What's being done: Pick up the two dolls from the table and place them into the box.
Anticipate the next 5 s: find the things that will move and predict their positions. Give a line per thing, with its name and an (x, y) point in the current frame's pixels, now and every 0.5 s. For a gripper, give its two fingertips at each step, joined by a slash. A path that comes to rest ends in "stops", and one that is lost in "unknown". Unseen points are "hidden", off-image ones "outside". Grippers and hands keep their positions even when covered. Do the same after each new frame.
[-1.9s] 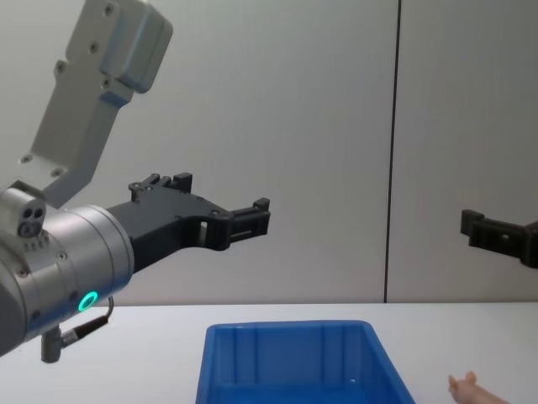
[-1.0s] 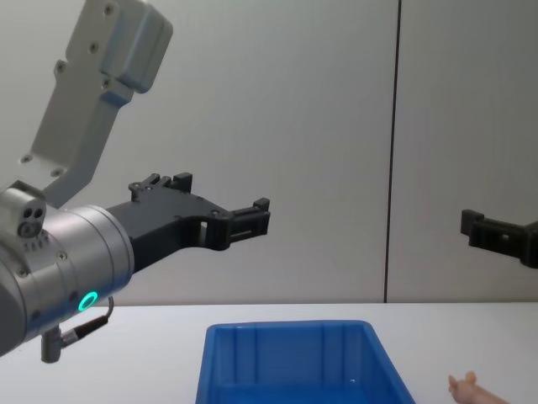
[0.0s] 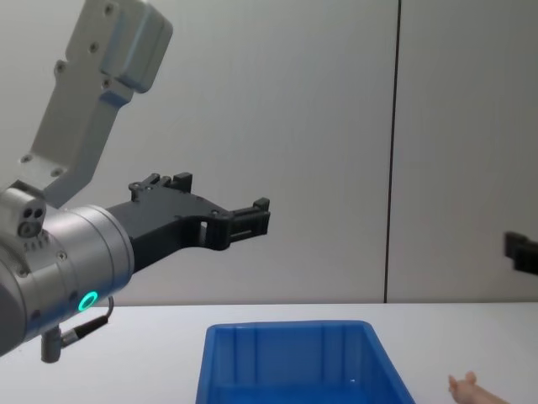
brown toy lion: hidden hidden hidden hidden hidden hidden hidden hidden (498, 242) (424, 241) (325, 299)
robot's right gripper: (509, 252)/outside outside outside outside outside outside outside outside (504, 275)/(531, 271) (416, 263)/(440, 257) (319, 300)/(346, 291)

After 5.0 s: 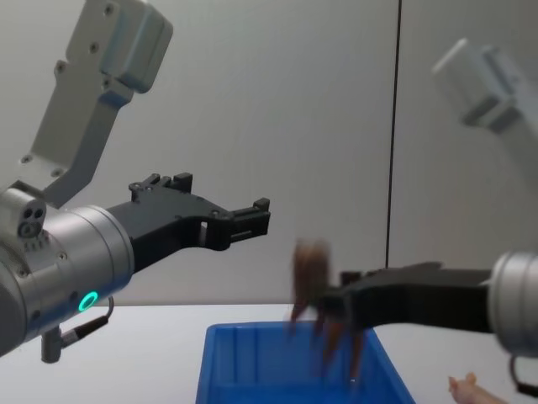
brown toy lion: (325, 299) (291, 398) (296, 399) stops
robot's right gripper: (319, 300)/(346, 291) (199, 373)/(261, 344) (219, 369)/(289, 335) (337, 317)/(399, 289) (487, 306)/outside (520, 365)/outside outside outside outside outside outside

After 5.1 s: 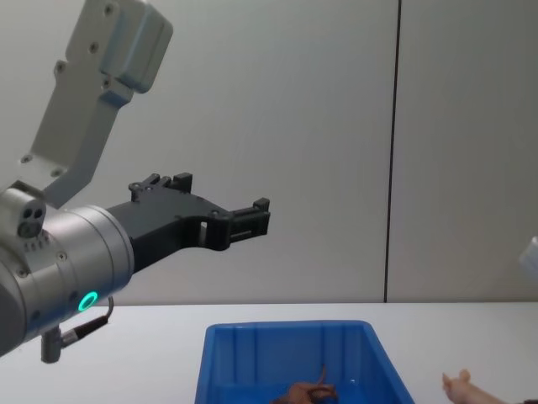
pink toy pig: (477, 401) (455, 359) (404, 300) (353, 241) (322, 327) hidden hidden hidden hidden hidden hidden
robot's left gripper: (189, 183)/(261, 209) (189, 183)/(261, 209) (189, 183)/(261, 209) (189, 183)/(261, 209) (189, 183)/(261, 209) (189, 183)/(261, 209) (189, 183)/(261, 209) (189, 183)/(261, 209) (180, 194)/(251, 219) (140, 250)/(212, 273) (108, 336)/(182, 356)
robot's right gripper: outside (460, 383)/(483, 371) (414, 302)/(435, 289) (351, 270)/(371, 255) (293, 303)/(324, 276) (281, 308)/(326, 269) (327, 253)/(377, 224) (403, 216)/(459, 193) (493, 194)/outside outside outside

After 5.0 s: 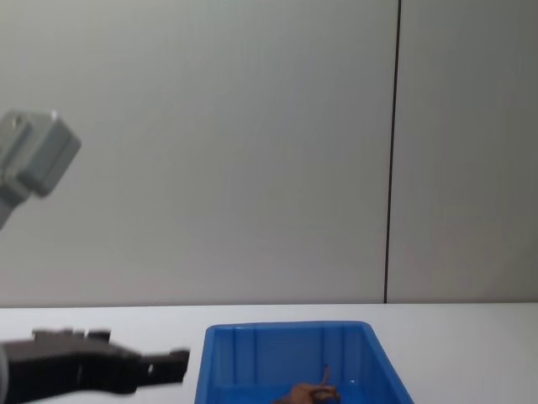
blue rounded toy: hidden hidden hidden hidden hidden hidden hidden hidden (104, 386) (148, 313) (210, 285)
robot's left gripper: (108, 336)/(182, 356) outside outside outside outside outside outside outside outside (129, 316)/(150, 319) (193, 290)/(207, 293)

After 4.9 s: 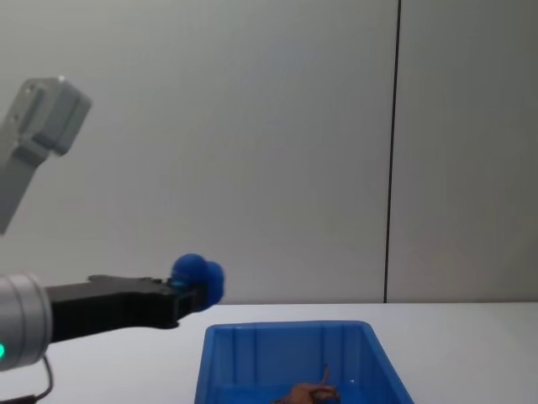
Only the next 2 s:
blue rounded toy: (197, 283) (261, 295) (288, 400) hidden hidden
robot's left gripper: (180, 290)/(195, 293) (246, 301)/(263, 307) (290, 318)/(329, 340) (270, 302)/(321, 329) (219, 271)/(275, 292)

